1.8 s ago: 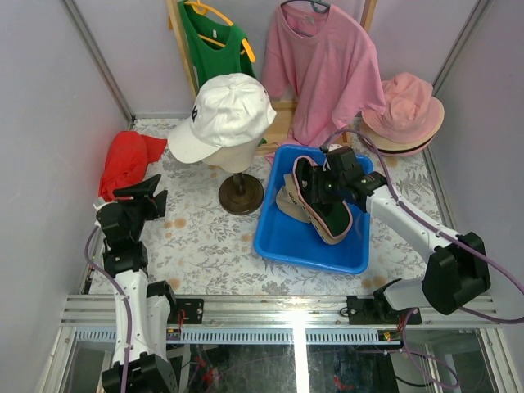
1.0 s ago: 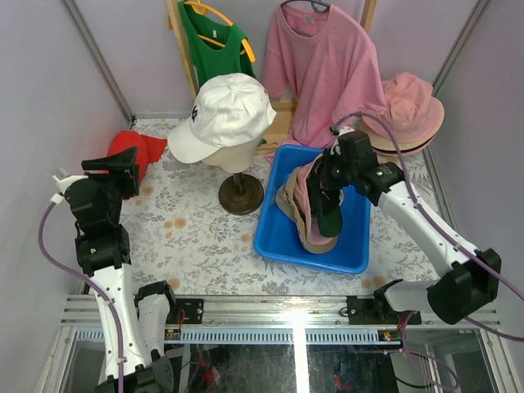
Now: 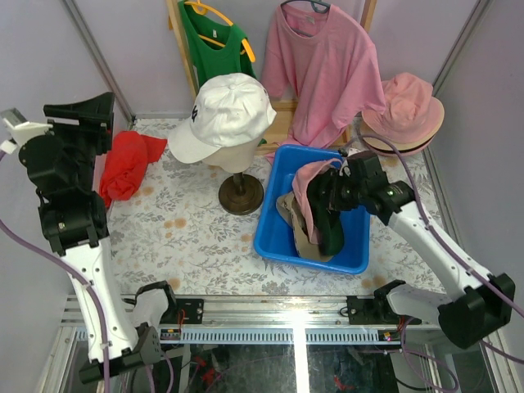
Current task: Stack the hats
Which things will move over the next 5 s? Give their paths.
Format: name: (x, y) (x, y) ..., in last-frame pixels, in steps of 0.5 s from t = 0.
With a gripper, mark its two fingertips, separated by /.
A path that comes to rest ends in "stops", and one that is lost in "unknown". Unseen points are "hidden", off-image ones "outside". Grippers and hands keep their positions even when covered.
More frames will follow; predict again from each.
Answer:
dark green baseball cap: (326, 210) (332, 193) (329, 151) (332, 84) (328, 62) (324, 40) (319, 19) (321, 28) (291, 43) (254, 67) (237, 48)
robot's left gripper: (113, 108)/(113, 92) (186, 73)/(193, 59) (203, 63)/(214, 51) (248, 79)/(255, 68) (276, 104)/(281, 95) (278, 96)/(274, 83) (291, 88)/(283, 71) (289, 74)/(281, 61) (249, 62)/(249, 62) (225, 79)/(225, 79) (196, 65)/(196, 65)
robot's right gripper: (322, 203)/(322, 203) (332, 177)/(332, 177) (336, 140)/(336, 140) (340, 77)/(340, 77) (335, 24)/(335, 24) (342, 4)/(342, 4) (345, 8)/(345, 8) (350, 23)/(350, 23) (321, 54)/(321, 54) (291, 88)/(291, 88) (292, 101)/(297, 102)

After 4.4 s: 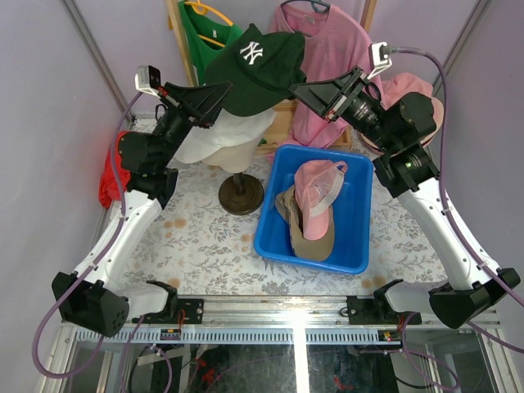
dark green baseball cap: (257, 70) (237, 48) (238, 50) (240, 52) (241, 55) (242, 56) (232, 60) (229, 69) (226, 76) (227, 83) (228, 88)
robot's left gripper: (226, 79)/(226, 79) (199, 65)/(199, 65) (197, 69)/(197, 69) (201, 71)/(201, 71) (203, 69)/(203, 69) (204, 70)/(204, 70) (196, 75)/(196, 75) (194, 83)/(194, 83) (188, 92)/(188, 92) (190, 99)/(190, 99) (188, 104)/(188, 104)
robot's right gripper: (293, 85)/(293, 85) (293, 99)/(298, 100) (290, 102)/(297, 105) (269, 100)/(279, 103) (256, 120)/(265, 116) (239, 116)/(247, 111) (245, 93)/(255, 89) (264, 80)/(274, 78) (264, 81)/(273, 80) (267, 88)/(276, 87) (285, 97)/(296, 96)

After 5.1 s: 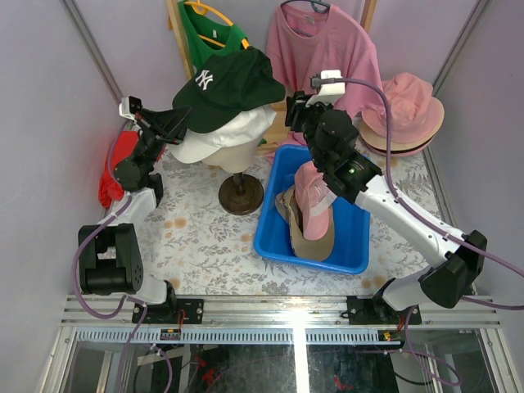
dark green baseball cap: (228, 88) (228, 92) (230, 93) (231, 92) (229, 92) (229, 93) (228, 94) (228, 95) (225, 94) (224, 93) (218, 96)
robot's left gripper: (188, 104)/(188, 104) (189, 109)/(189, 109) (190, 113)/(190, 113) (191, 112)/(191, 112) (191, 111)/(191, 111) (190, 112)/(190, 112) (190, 113)/(190, 113) (189, 114)/(189, 114) (182, 114)/(182, 114) (180, 113)/(180, 113) (177, 122)/(177, 122)
robot's right gripper: (289, 97)/(303, 96) (304, 75)/(322, 79) (291, 69)/(304, 76) (276, 76)/(286, 82) (270, 83)/(278, 89) (266, 82)/(272, 90) (265, 86)/(269, 92) (267, 93)/(268, 95) (273, 88)/(274, 89) (276, 84)/(277, 85) (283, 90)/(283, 90)

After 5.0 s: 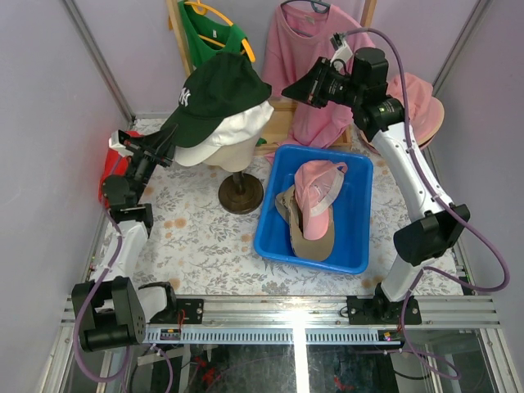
dark green baseball cap: (218, 96) (219, 95) (218, 93) (218, 92) (225, 93) (228, 93) (230, 94) (232, 95) (232, 91) (224, 97) (223, 104)
robot's left gripper: (177, 122)/(177, 122) (179, 120)/(179, 120) (177, 113)/(177, 113) (177, 112)/(177, 112) (189, 111)/(189, 111) (191, 111)/(191, 111) (191, 111)/(191, 111) (194, 112)/(194, 112) (189, 109)/(189, 109) (181, 117)/(181, 117) (180, 125)/(180, 125)
robot's right gripper: (283, 92)/(283, 92) (277, 85)/(284, 89) (272, 81)/(279, 88) (273, 74)/(279, 81) (271, 75)/(276, 82) (268, 89)/(273, 96) (267, 83)/(268, 89) (266, 94)/(266, 94) (277, 86)/(277, 86) (269, 88)/(269, 88) (268, 94)/(268, 94)

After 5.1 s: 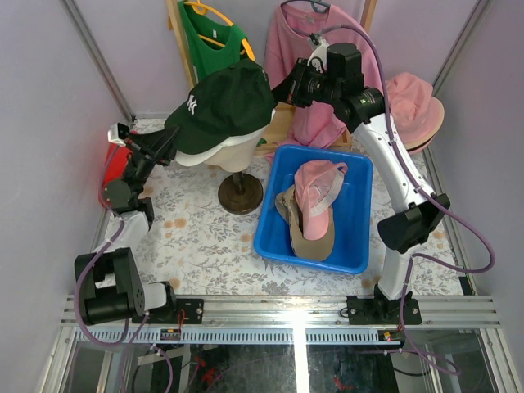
robot's left gripper: (179, 125)/(177, 124) (177, 126)/(168, 120) (171, 118)/(171, 118) (171, 124)/(171, 124) (175, 133)/(175, 133) (176, 137)/(176, 137) (175, 144)/(173, 140) (173, 152)/(170, 146) (160, 150)/(156, 142) (138, 114)/(134, 104) (186, 97)/(185, 87)
robot's right gripper: (269, 95)/(269, 95) (270, 96)/(270, 96) (270, 96)/(270, 96) (270, 97)/(270, 97) (271, 100)/(271, 100) (271, 100)/(271, 100) (272, 100)/(272, 100) (272, 101)/(274, 101) (273, 100)/(282, 102) (281, 99)/(293, 102) (280, 101)/(293, 106)

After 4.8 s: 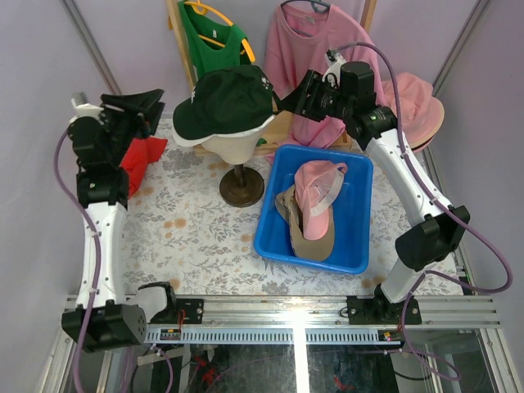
robot's left gripper: (164, 99)/(162, 89) (197, 86)/(197, 77) (206, 84)/(207, 75) (205, 85)/(207, 77) (203, 88)/(205, 80) (203, 88)/(205, 79) (203, 89)/(206, 81) (203, 101)/(204, 94) (204, 120)/(205, 112) (198, 130)/(200, 119) (195, 139)/(196, 129)
robot's right gripper: (279, 104)/(291, 108) (282, 94)/(299, 100) (281, 97)/(297, 103) (270, 105)/(286, 110) (273, 104)/(289, 108) (281, 105)/(297, 111) (276, 103)/(290, 109) (269, 96)/(283, 104) (263, 89)/(278, 97) (267, 97)/(283, 104) (273, 85)/(292, 91)

